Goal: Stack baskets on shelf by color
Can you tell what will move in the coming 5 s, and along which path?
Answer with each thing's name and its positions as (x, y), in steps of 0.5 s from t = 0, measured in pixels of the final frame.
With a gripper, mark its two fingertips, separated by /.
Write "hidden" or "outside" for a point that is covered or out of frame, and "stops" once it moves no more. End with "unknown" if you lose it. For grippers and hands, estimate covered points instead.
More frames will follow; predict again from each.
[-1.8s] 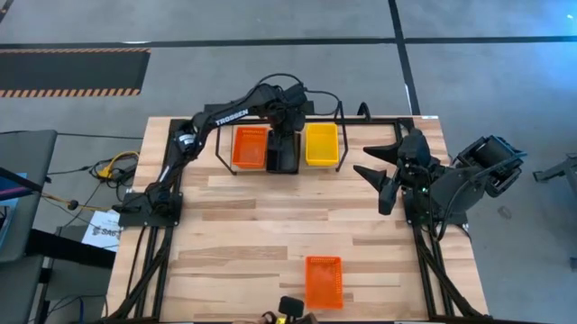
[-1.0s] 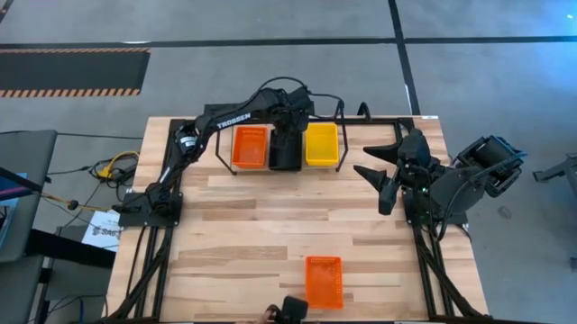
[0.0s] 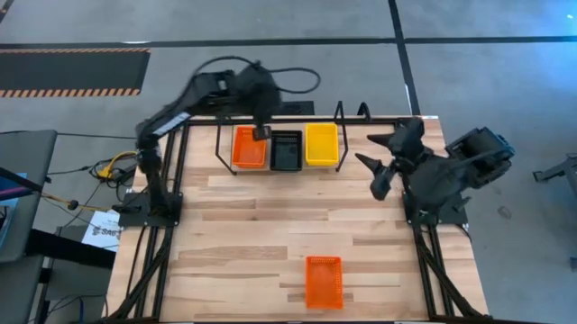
orange plastic basket: (324, 282) (324, 282) (324, 282) (324, 282) (324, 282) (324, 282) (323, 280) (311, 260) (309, 195) (319, 136) (321, 124)
robot's left gripper: (273, 103)/(275, 112) (239, 115)/(242, 125) (230, 113)/(231, 123) (233, 123)/(234, 133) (233, 124)/(235, 133) (236, 125)/(238, 135) (242, 128)/(244, 137) (243, 128)/(245, 137) (242, 127)/(245, 136) (269, 132)/(271, 141) (286, 115)/(289, 123)
robot's right gripper: (355, 154)/(367, 136) (331, 148)/(343, 132) (311, 221)/(318, 205) (337, 264)/(343, 247) (329, 272)/(335, 255) (320, 263)/(324, 247) (317, 260)/(321, 247) (318, 245)/(318, 245) (319, 169)/(319, 168) (346, 114)/(347, 114) (353, 92)/(354, 91)

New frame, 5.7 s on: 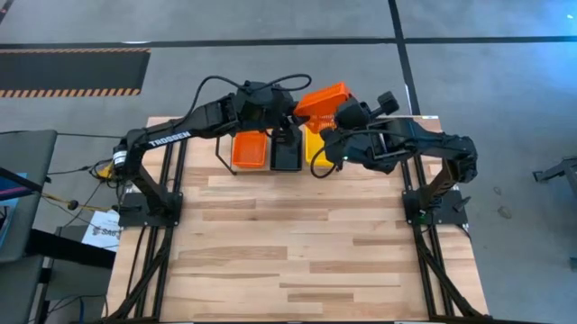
orange plastic basket: (324, 107) (325, 109) (327, 111) (319, 118) (275, 129) (251, 138) (247, 139) (245, 138) (243, 138) (245, 143) (247, 150)
robot's left gripper: (305, 110)/(309, 116) (311, 115)/(312, 115) (309, 111)/(309, 111) (304, 108)/(304, 108) (270, 110)/(270, 110) (237, 119)/(237, 119) (243, 122)/(243, 122) (240, 120)/(240, 120) (235, 113)/(235, 113) (243, 121)/(243, 121) (249, 130)/(249, 130)
robot's right gripper: (347, 95)/(347, 95) (347, 101)/(348, 100) (340, 117)/(349, 109) (360, 104)/(378, 91) (381, 113)/(395, 98) (377, 124)/(390, 109) (369, 124)/(382, 109) (368, 123)/(380, 108) (375, 115)/(388, 101) (372, 117)/(384, 102) (368, 121)/(380, 106)

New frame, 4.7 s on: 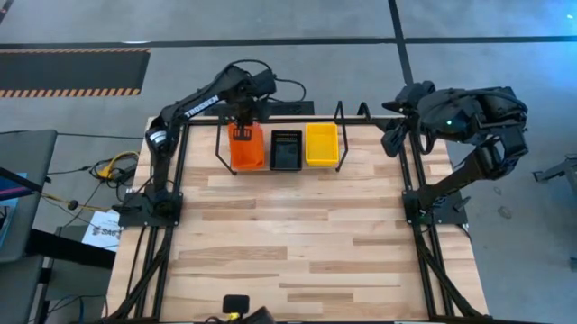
robot's left gripper: (246, 124)/(246, 124) (249, 130)/(249, 130) (247, 128)/(247, 128) (247, 128)/(247, 128) (249, 135)/(249, 135) (254, 133)/(254, 133) (253, 133)/(253, 133) (259, 133)/(258, 136) (263, 121)/(263, 130) (247, 102)/(252, 111) (213, 96)/(219, 106)
robot's right gripper: (370, 120)/(382, 105) (368, 121)/(380, 106) (367, 122)/(379, 107) (367, 122)/(379, 107) (368, 123)/(379, 107) (367, 126)/(377, 109) (367, 127)/(377, 111) (367, 127)/(377, 111) (367, 127)/(377, 111) (356, 123)/(365, 108) (285, 129)/(285, 129)

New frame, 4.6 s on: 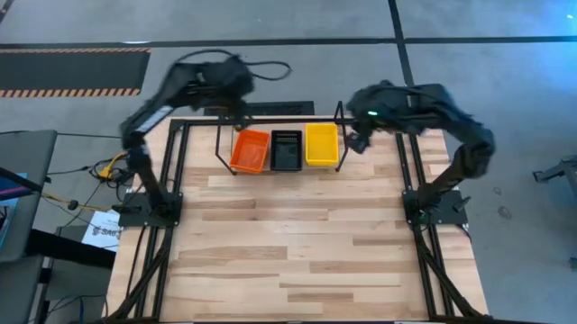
robot's left gripper: (239, 96)/(244, 105) (207, 97)/(214, 107) (193, 91)/(200, 101) (219, 133)/(221, 140) (240, 187)/(240, 187) (248, 183)/(248, 183) (259, 171)/(259, 171) (267, 169)/(267, 169) (279, 176)/(279, 176) (283, 188)/(283, 188) (279, 179)/(279, 179)
robot's right gripper: (350, 121)/(357, 111) (272, 132)/(272, 131) (259, 145)/(259, 143) (301, 132)/(301, 132) (357, 127)/(357, 127) (349, 132)/(349, 132) stops

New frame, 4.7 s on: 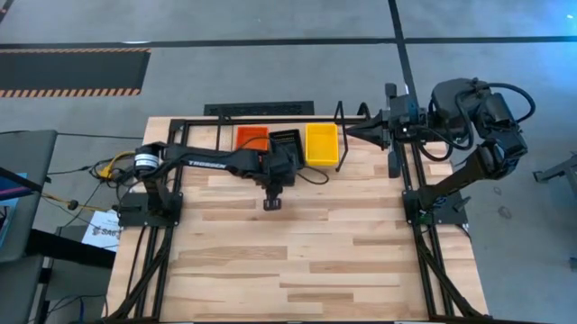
robot's left gripper: (281, 188)/(281, 188) (277, 175)/(277, 175) (277, 172)/(277, 172) (286, 170)/(286, 170) (270, 162)/(270, 162) (229, 149)/(229, 149) (223, 166)/(223, 166) (221, 157)/(221, 157) (224, 151)/(224, 151) (230, 147)/(230, 147) (232, 145)/(232, 145)
robot's right gripper: (347, 134)/(347, 133) (348, 136)/(348, 136) (349, 137)/(349, 136) (353, 146)/(353, 146) (366, 182)/(366, 182) (400, 195)/(400, 195) (409, 217)/(409, 217) (395, 205)/(395, 205) (400, 184)/(400, 184) (396, 210)/(396, 210) (403, 238)/(402, 236)

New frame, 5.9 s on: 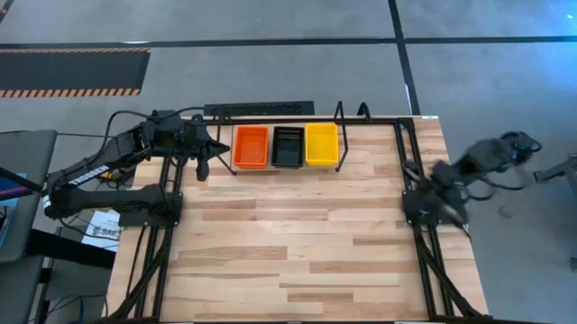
robot's left gripper: (230, 148)/(230, 148) (231, 147)/(231, 147) (235, 160)/(235, 160) (228, 168)/(228, 168) (219, 172)/(219, 172) (220, 171)/(220, 171) (220, 173)/(220, 173) (223, 177)/(223, 177) (222, 180)/(222, 180) (228, 188)/(228, 188) (228, 189)/(228, 189)
robot's right gripper: (406, 217)/(402, 214) (370, 192)/(367, 189) (347, 172)/(345, 169) (334, 166)/(332, 163) (320, 164)/(318, 161) (354, 172)/(352, 169) (357, 189)/(355, 186) (375, 192)/(374, 189) (373, 193)/(372, 190) (372, 191)/(371, 188) (371, 188)/(370, 185)

